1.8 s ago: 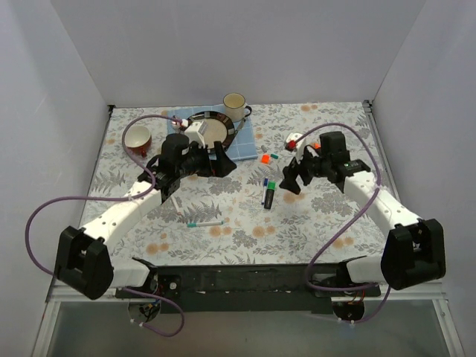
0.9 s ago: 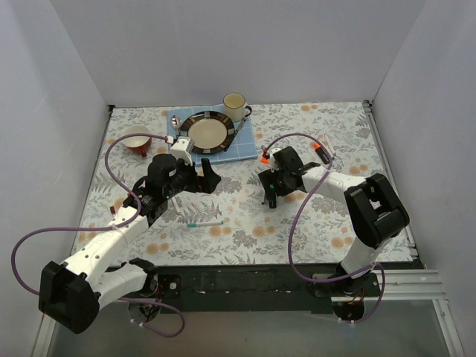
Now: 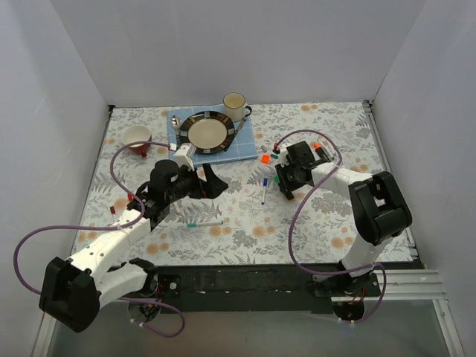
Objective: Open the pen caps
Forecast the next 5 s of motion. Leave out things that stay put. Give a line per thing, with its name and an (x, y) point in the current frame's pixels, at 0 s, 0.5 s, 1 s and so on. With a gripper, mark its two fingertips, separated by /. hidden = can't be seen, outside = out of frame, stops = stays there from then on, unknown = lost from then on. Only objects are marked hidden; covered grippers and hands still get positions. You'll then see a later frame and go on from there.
black highlighter with green tip: (285, 189) (283, 184) (281, 189) (280, 191) (280, 193) (279, 196) (265, 161) (251, 126) (263, 161) (279, 193) (281, 187)
green highlighter cap: (278, 179) (274, 176) (273, 181) (272, 183) (273, 184) hidden hidden (244, 118) (257, 152) (276, 183) (278, 176)
robot's left gripper: (208, 184)/(228, 185) (252, 189)/(261, 182) (267, 182)/(276, 177) (272, 179)/(277, 177) (277, 179)/(280, 178) (281, 182)/(283, 183) (276, 173)/(277, 174) (237, 91)/(239, 92) (269, 162)/(270, 163) (285, 177)/(286, 178) (285, 171)/(286, 172)
robot's right gripper: (283, 189)/(287, 187) (280, 185)/(283, 182) (277, 190)/(279, 186) (277, 191)/(279, 187) (275, 195)/(280, 186) (273, 200)/(273, 197) (271, 194)/(270, 192) (269, 201)/(269, 201) (278, 204)/(273, 189) (276, 202)/(271, 194) (272, 196)/(272, 195)

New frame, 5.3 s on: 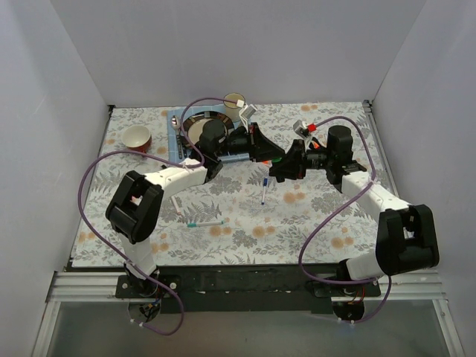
black highlighter with green tip: (278, 170) (276, 195) (279, 196) (282, 194) (283, 193) (284, 192) (283, 193) (298, 179) (309, 174) (313, 175) (316, 170)
green highlighter cap: (276, 158) (270, 185) (274, 185) hidden hidden (263, 147) (225, 74) hidden hidden hidden (274, 150)
robot's left gripper: (283, 149)/(284, 150) (231, 64)/(232, 64) (237, 125)/(242, 129) (274, 165)/(279, 171) (286, 177)/(291, 182) (286, 173)/(288, 175) (211, 39)/(213, 40) (248, 123)/(249, 122) (272, 157)/(275, 156) (268, 150)/(274, 149) (259, 147)/(274, 147)
robot's right gripper: (269, 175)/(269, 173) (267, 201)/(267, 200) (273, 199)/(272, 197) (273, 200)/(272, 199) (275, 197)/(274, 196) (275, 196)/(275, 194) (273, 201)/(273, 199) (286, 185)/(287, 184) (303, 177)/(305, 176) (306, 179)/(308, 178) (311, 175)/(313, 175)

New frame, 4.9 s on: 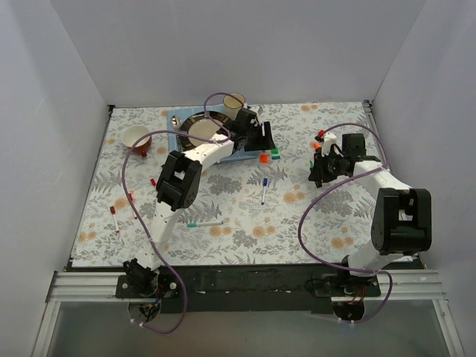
black highlighter with green tip: (315, 174) (318, 158) stops
white pen with blue tip: (264, 191) (264, 191) (264, 191) (264, 191) (261, 190) (262, 187) (267, 184) (278, 186) (283, 186) stops
blue pen cap: (266, 181) (266, 181) (266, 181) hidden (262, 181) (264, 177) (267, 172) (278, 174) (283, 175) hidden hidden
robot's left gripper: (262, 149)/(275, 148) (225, 119)/(246, 119) (223, 179)/(241, 177) (252, 193)/(263, 193) (261, 178)/(266, 179) (260, 181)/(263, 182) (267, 165)/(269, 165) (280, 166)/(281, 166) (285, 168)/(291, 167) (288, 170)/(294, 170) (289, 170)/(290, 171)
robot's right gripper: (310, 178)/(312, 177) (314, 160)/(316, 159) (319, 157)/(327, 153) (300, 170)/(304, 165) (302, 168)/(307, 164) (300, 172)/(304, 168) (277, 196)/(279, 189) (275, 190)/(275, 187) (274, 184)/(274, 184) (276, 190)/(276, 190) (276, 192)/(276, 192)

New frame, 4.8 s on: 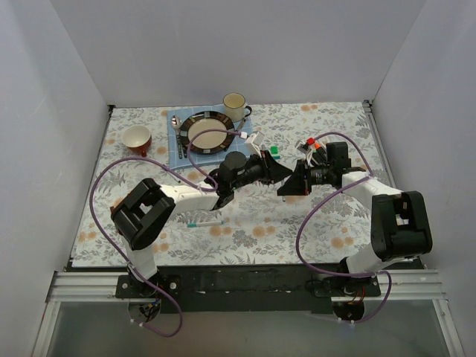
white pen with blue tip: (284, 187) (279, 181) (287, 180) (304, 168) (307, 169) (311, 166) (313, 161) stops
white pen with teal tip: (205, 224) (205, 224) (205, 224) (205, 224) (205, 224) (205, 224) (205, 224) (205, 224) (205, 224) (208, 223) (221, 219)
teal pen cap: (191, 225) (191, 225) (191, 225) (191, 225) (191, 225) (191, 225) (191, 225) (191, 225) (191, 225) (194, 224) (207, 219)
robot's left gripper: (290, 171)/(292, 171) (279, 153)/(281, 153) (237, 72)/(239, 72) (270, 167)/(273, 167) (272, 154)/(275, 155) (264, 152)/(272, 153) (232, 122)/(259, 128) (193, 181)/(218, 186) (151, 177)/(178, 171) (134, 180)/(160, 170) (138, 179)/(163, 171)
robot's right gripper: (276, 192)/(276, 192) (270, 185)/(270, 185) (277, 186)/(277, 186) (300, 174)/(300, 174) (305, 176)/(305, 176) (308, 178)/(308, 178) (312, 164)/(315, 162) (300, 160)/(305, 154) (236, 223)/(231, 208) (217, 228)/(214, 215) (217, 223)/(217, 222)

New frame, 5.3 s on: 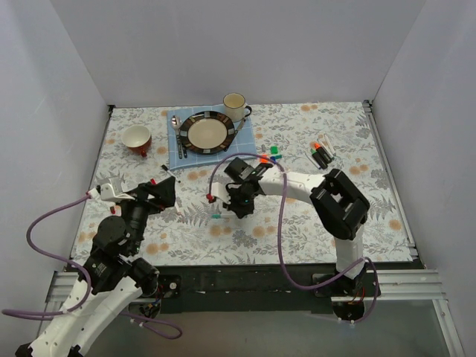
white pen with teal tip: (230, 216) (249, 205) (253, 201) (253, 202) (259, 202) (260, 204) (280, 187) (297, 172) (305, 161) (308, 164) (309, 164)
teal pen cap: (216, 216) (236, 200) (241, 194) (242, 195) (249, 195) hidden hidden hidden hidden hidden (279, 169)
robot's left gripper: (151, 181)/(173, 175) (210, 205)/(224, 194) (232, 196)/(242, 186) (243, 190)/(246, 188) (253, 192)/(254, 191) (256, 188)/(258, 188) (190, 100)/(192, 99) (257, 156)/(259, 155) (269, 169)/(272, 169) (269, 166)/(273, 166) (265, 166)/(273, 166)
robot's right gripper: (239, 216)/(239, 216) (264, 205)/(264, 205) (260, 206)/(260, 206) (259, 207)/(259, 207) (258, 212)/(258, 204) (255, 206)/(255, 206) (256, 212)/(256, 212) (296, 173)/(296, 173) (302, 160)/(302, 160) (304, 161)/(308, 158) (303, 155)/(307, 151)

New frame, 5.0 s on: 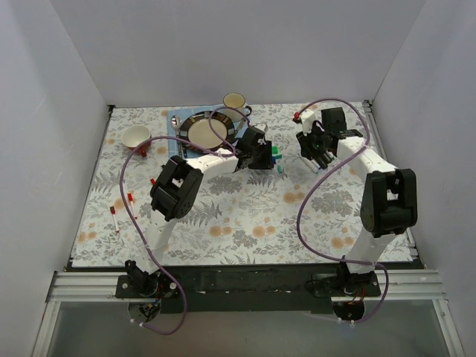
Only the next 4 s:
robot's left gripper: (264, 166)/(273, 166) (229, 146)/(254, 147) (179, 181)/(201, 170) (163, 171)/(179, 155) (161, 176)/(171, 164) (159, 173)/(165, 165) (158, 171)/(164, 165) (160, 170)/(162, 168) (180, 161)/(182, 159)
robot's right gripper: (302, 154)/(306, 151) (285, 172)/(288, 168) (281, 174)/(283, 168) (280, 176)/(282, 169) (280, 176)/(282, 170) (280, 177)/(282, 170) (280, 177)/(282, 171) (280, 177)/(282, 171) (279, 182)/(281, 171)

